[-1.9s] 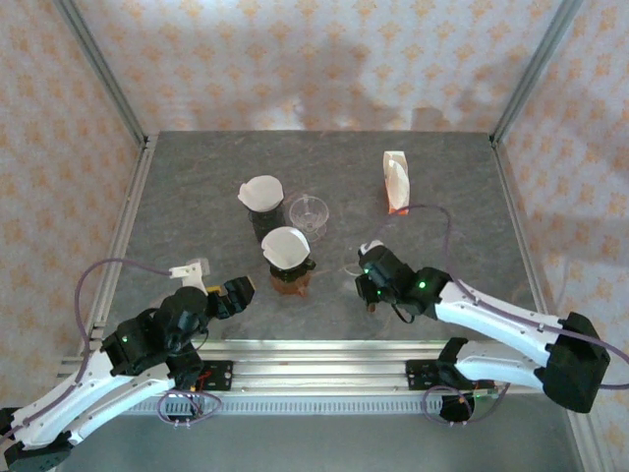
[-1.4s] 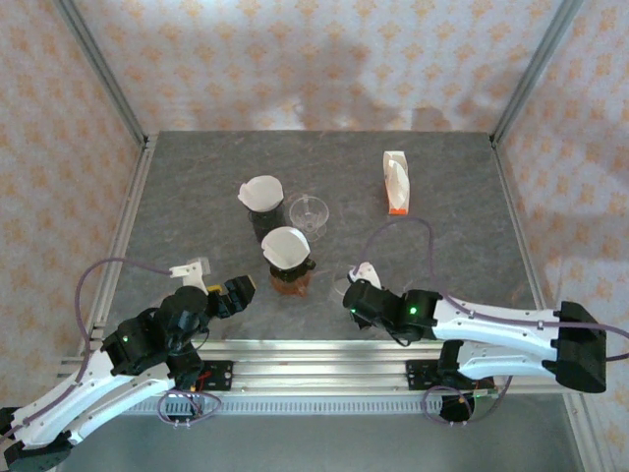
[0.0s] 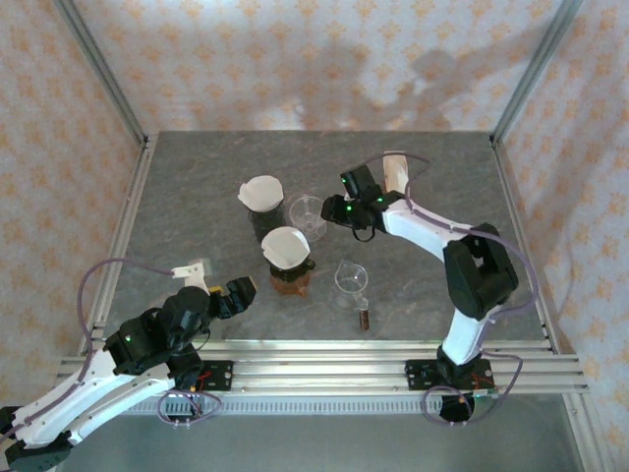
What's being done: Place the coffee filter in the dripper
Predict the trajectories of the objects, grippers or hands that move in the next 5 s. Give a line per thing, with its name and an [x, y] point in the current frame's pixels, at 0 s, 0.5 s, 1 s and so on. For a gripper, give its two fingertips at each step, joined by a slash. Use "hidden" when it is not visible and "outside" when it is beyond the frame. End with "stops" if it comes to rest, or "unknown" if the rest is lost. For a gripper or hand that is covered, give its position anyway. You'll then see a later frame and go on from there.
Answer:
clear dripper: [309, 216] [310, 216] [326, 207] [348, 217] [354, 249] [352, 269] stops
amber server with lined dark dripper: [288, 261] [288, 261] [288, 261] [288, 261] [288, 261] [288, 261] [288, 261] [288, 261] [288, 261] [293, 256] [308, 242]
robot's left gripper: [222, 288]/[251, 280] [220, 289]/[249, 281] [219, 290]/[247, 282] [217, 291]/[246, 283] [216, 290]/[245, 282] [216, 291]/[246, 282] [217, 290]/[246, 282] [261, 301]/[266, 300] [271, 293]/[271, 293] [280, 285]/[280, 285] [296, 271]/[296, 271]
robot's right gripper: [326, 213]/[341, 217] [324, 212]/[329, 214] [340, 210]/[340, 210] [375, 206]/[376, 206] [372, 253]/[373, 253] [372, 263]/[372, 263] [363, 260]/[383, 263] [382, 245]/[404, 249] [387, 245]/[409, 249] [393, 248]/[415, 252] [398, 250]/[420, 254]

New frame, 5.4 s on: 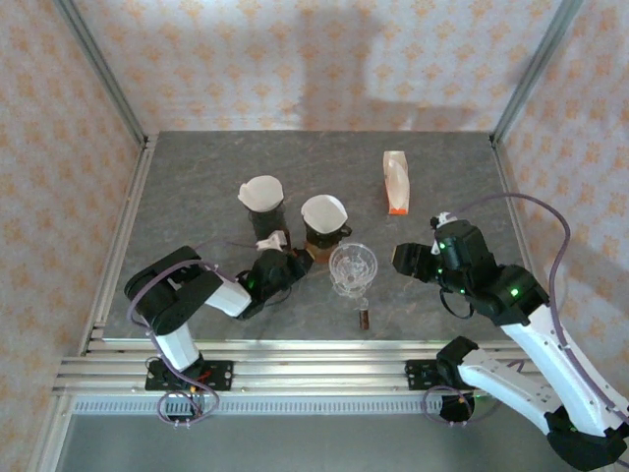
white paper coffee filter: [398, 182] [398, 182] [398, 182] [398, 182] [398, 182] [398, 182] [398, 182] [400, 188] [402, 195] [393, 222] [380, 253]
robot's left gripper: [311, 254]/[311, 254] [311, 248]/[311, 248] [295, 264]/[296, 263] [247, 285]/[270, 275] [243, 289]/[266, 279] [241, 288]/[264, 278] [238, 289]/[262, 278] [237, 290]/[261, 279] [237, 289]/[260, 279] [237, 288]/[262, 277] [242, 289]/[268, 279]
robot's right gripper: [399, 253]/[422, 257] [399, 254]/[422, 258] [396, 229]/[420, 234] [397, 187]/[412, 192] [392, 165]/[405, 171] [390, 163]/[399, 168] [391, 168]/[396, 171] [395, 167]/[395, 167] [414, 175]/[414, 175] [385, 238]/[385, 238] [375, 250]/[375, 250]

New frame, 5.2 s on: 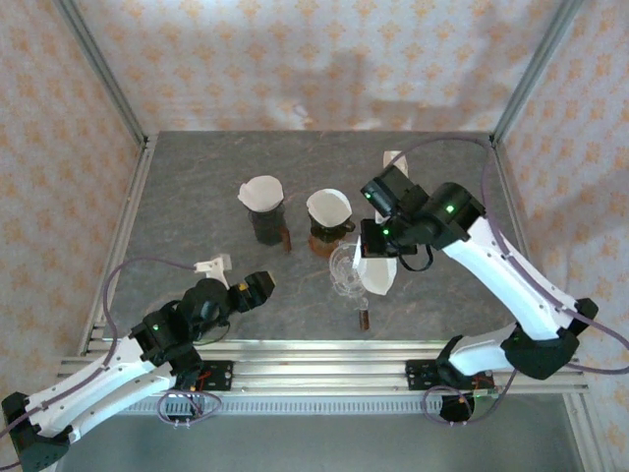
white paper coffee filter: [374, 265] [366, 262] [358, 259] [356, 258] stops
robot's left gripper: [245, 286]/[271, 276] [252, 284]/[278, 275] [271, 270]/[295, 265] [314, 257]/[338, 261] [317, 260]/[342, 265] [324, 252]/[345, 255] [320, 254]/[336, 256] [319, 255]/[334, 257] [317, 258]/[334, 260] stops
robot's right gripper: [368, 247]/[368, 247] [348, 247]/[351, 247] [344, 244]/[361, 243] [374, 254]/[393, 253] [379, 255]/[398, 254] [380, 252]/[399, 252] [373, 252]/[392, 251] [372, 249]/[381, 249] [375, 252]/[376, 252] stops

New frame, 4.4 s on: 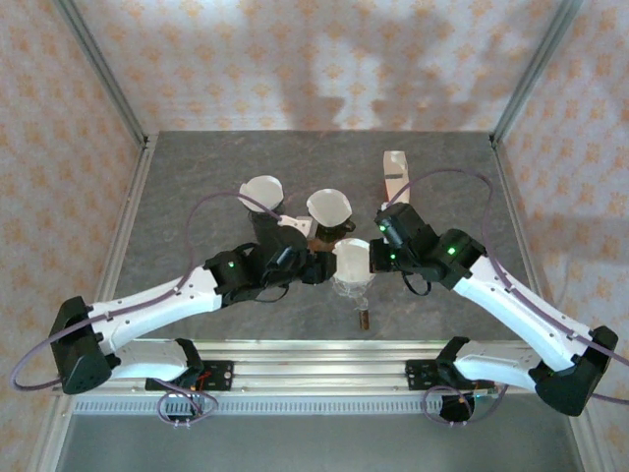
robot's right gripper: [375, 252]/[376, 252] [375, 252]/[376, 252] [376, 256]/[378, 255] [367, 251]/[389, 250] [356, 263]/[378, 260] [354, 268]/[376, 264] [355, 269]/[376, 265] [355, 269]/[376, 265] [355, 270]/[376, 266] [356, 267]/[378, 263] [365, 259]/[388, 256]

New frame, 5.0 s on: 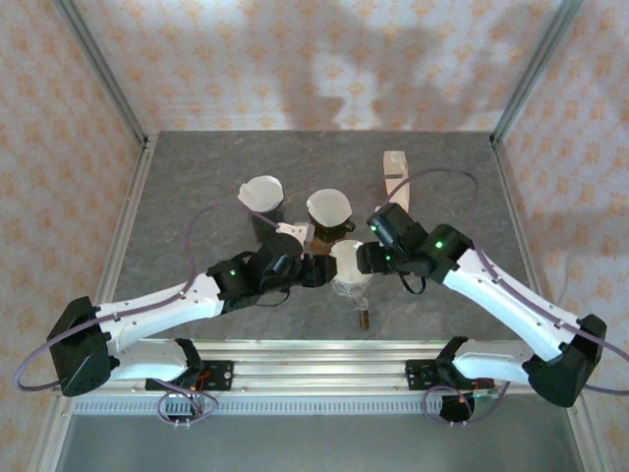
robot's left gripper: [317, 262]/[335, 263] [317, 263]/[336, 264] [315, 261]/[339, 262] [315, 256]/[338, 257] [316, 259]/[331, 259] [317, 259]/[330, 259] [317, 260]/[329, 260] [312, 260]/[331, 260] [319, 245]/[344, 246] [326, 248]/[342, 249] [329, 248]/[340, 249]
robot's right gripper: [365, 259]/[387, 256] [372, 263]/[395, 261] [372, 254]/[397, 252] [377, 245]/[402, 244] [377, 255]/[398, 254] [371, 256]/[389, 255] [376, 257]/[383, 256] stops

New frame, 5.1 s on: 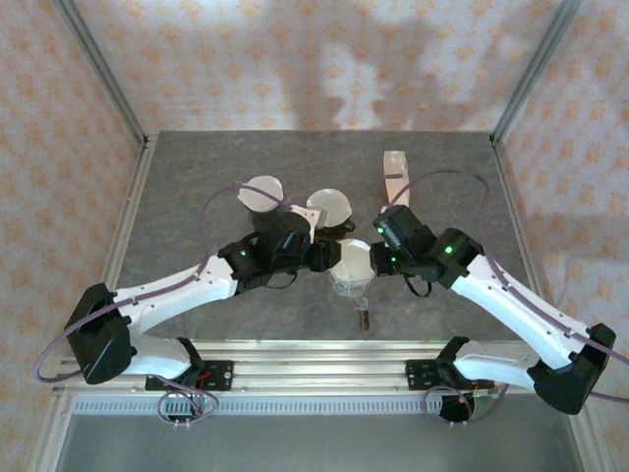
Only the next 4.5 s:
robot's left gripper: [329, 248]/[340, 249] [330, 248]/[339, 249] [323, 245]/[343, 247] [320, 248]/[346, 255] [321, 253]/[341, 262] [326, 256]/[337, 261] [322, 254]/[342, 263] [311, 248]/[337, 255] [239, 229]/[276, 227] [160, 221]/[199, 204]
robot's right gripper: [376, 257]/[383, 256] [377, 257]/[383, 257] [377, 257]/[383, 257] [377, 258]/[383, 257] [377, 258]/[383, 258] [377, 258]/[383, 258] [377, 259]/[383, 258] [370, 259]/[394, 257] [387, 237]/[426, 239] [406, 229]/[448, 238]

